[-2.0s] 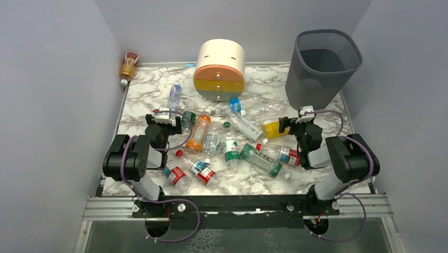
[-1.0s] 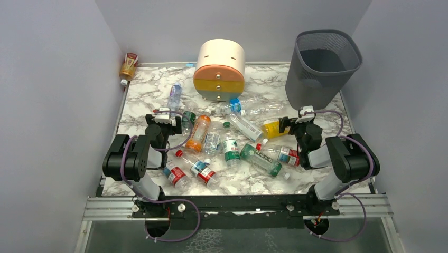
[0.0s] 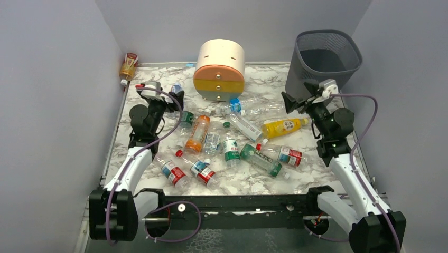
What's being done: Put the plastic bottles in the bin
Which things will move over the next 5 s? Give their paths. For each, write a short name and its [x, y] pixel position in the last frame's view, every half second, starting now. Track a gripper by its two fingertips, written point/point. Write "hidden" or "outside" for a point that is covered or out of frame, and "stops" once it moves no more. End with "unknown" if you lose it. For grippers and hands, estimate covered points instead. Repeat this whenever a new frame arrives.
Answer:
clear bottle with pale label: [248, 128] [248, 128] [248, 128] [248, 128] [248, 128] [249, 128] [248, 122] [242, 99] [267, 57] [307, 33] [326, 35]
left gripper: [164, 94]/[183, 92] [167, 71]/[184, 66] [179, 90]/[193, 87] [190, 106]/[202, 103] [190, 108]/[202, 106] [190, 108]/[202, 106] [190, 108]/[202, 106] [190, 108]/[202, 106] [190, 108]/[202, 106] [190, 109]/[201, 108] [188, 105]/[200, 103]
right gripper: [288, 112]/[282, 92] [292, 95]/[281, 78] [264, 109]/[261, 90] [239, 124]/[238, 103] [239, 131]/[232, 113] [242, 129]/[242, 118] [242, 124]/[243, 112] [239, 104]/[242, 90] [264, 67]/[267, 48] [300, 40]/[309, 25] [321, 34]/[337, 18]

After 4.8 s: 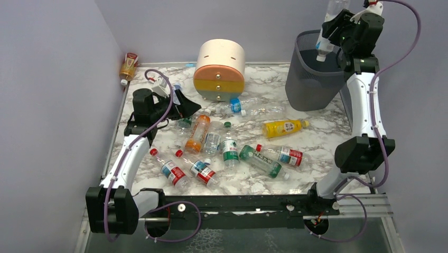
clear bottle with pale label: [330, 27] [319, 46] [312, 68] hidden [314, 78] stops
left gripper: [190, 108]/[201, 106] [186, 101]/[197, 98] [177, 88]/[187, 85] [147, 69]/[159, 67] [121, 72]/[142, 72] [115, 73]/[137, 73] [114, 72]/[135, 72] [116, 70]/[136, 70] [117, 70]/[135, 70] [119, 71]/[133, 72] [121, 74]/[133, 76]
right gripper: [323, 33]/[338, 18] [317, 35]/[335, 17] [307, 41]/[328, 23] [276, 81]/[294, 71] [267, 102]/[283, 94] [264, 107]/[280, 99] [261, 110]/[277, 100] [260, 112]/[275, 101] stops

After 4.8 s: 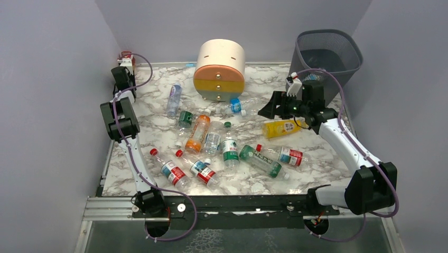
amber bottle with red label: [127, 68] [130, 73] [132, 79] [142, 83] [161, 87] [181, 93] [198, 99] [200, 97] [202, 96] stops
left gripper: [120, 71]/[132, 73] [123, 79]/[135, 80] [126, 87]/[138, 88] [135, 96]/[147, 97] [151, 104]/[162, 104] [167, 111]/[176, 111] [181, 117]/[189, 117] [183, 116]/[190, 115] [184, 115]/[192, 114] stops
right gripper: [258, 113]/[273, 102] [260, 112]/[275, 101] [262, 112]/[278, 101] [262, 114]/[278, 103] [260, 118]/[276, 107] [257, 119]/[274, 108] [254, 118]/[273, 107] [242, 109]/[259, 99] [230, 100]/[244, 91] [218, 92]/[231, 84] [211, 88]/[222, 81]

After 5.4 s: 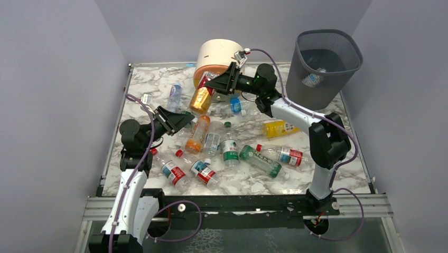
amber bottle with red label: [203, 96] [212, 96] [223, 94] [255, 77] [299, 47] [329, 44] hidden hidden hidden hidden hidden
left gripper: [185, 115]/[195, 116] [187, 113]/[197, 112] [189, 110]/[199, 109] [189, 110]/[199, 108] [189, 110]/[199, 108] [190, 113]/[200, 111] [190, 115]/[201, 114] [190, 118]/[201, 118] [191, 124]/[202, 123] [192, 127]/[203, 127] [192, 129]/[203, 130]
right gripper: [206, 85]/[216, 79] [214, 86]/[223, 79] [224, 85]/[234, 78] [258, 68]/[269, 62] [305, 39]/[317, 33] [337, 36]/[349, 31] [319, 39]/[336, 33] [302, 43]/[323, 35] [276, 70]/[296, 60] [256, 94]/[273, 83] [243, 102]/[260, 89]

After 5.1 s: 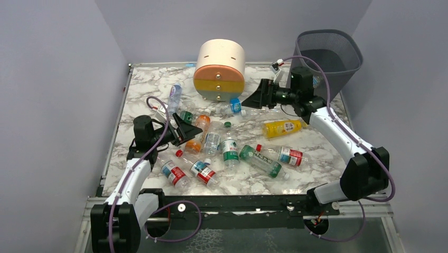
clear bottle with dark green label: [184, 125] [184, 125] [184, 125] [184, 125] [184, 125] [184, 125] [184, 125] [184, 124] [183, 119] [191, 112] [210, 119]
left gripper: [192, 129]/[203, 130] [191, 127]/[202, 126] [187, 113]/[197, 110] [181, 110]/[191, 108] [182, 116]/[194, 114] [178, 120]/[193, 120] [179, 120]/[195, 122] [179, 120]/[192, 121] [178, 114]/[191, 115] [186, 106]/[199, 107] [207, 111]/[217, 114]
right gripper: [241, 104]/[257, 90] [235, 106]/[250, 93] [238, 110]/[253, 97] [243, 116]/[260, 103] [244, 118]/[261, 105] [244, 121]/[261, 108] [244, 124]/[260, 110] [244, 123]/[261, 109] [244, 122]/[261, 108] [244, 120]/[261, 107] [242, 115]/[260, 102]

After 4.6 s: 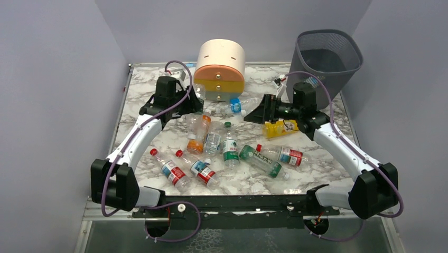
clear bottle with dark green label: [195, 112] [214, 121] [232, 130] [241, 133] [246, 135] [246, 135] [247, 122] [268, 87] [298, 55] [326, 40] hidden
left gripper: [190, 106]/[203, 107] [211, 112]/[221, 116] [231, 119]/[239, 125] [240, 121]/[248, 128] [244, 123]/[251, 130] [244, 113]/[253, 129] [232, 98]/[247, 117] [225, 94]/[242, 115] [225, 96]/[240, 117] stops
right gripper: [244, 119]/[261, 106] [242, 114]/[260, 101] [240, 110]/[258, 96] [242, 109]/[259, 96] [245, 110]/[261, 98] [246, 109]/[261, 98] [245, 98]/[261, 89] [272, 63]/[287, 60] [309, 33]/[323, 36] [339, 28]/[349, 22] [338, 32]/[354, 17]

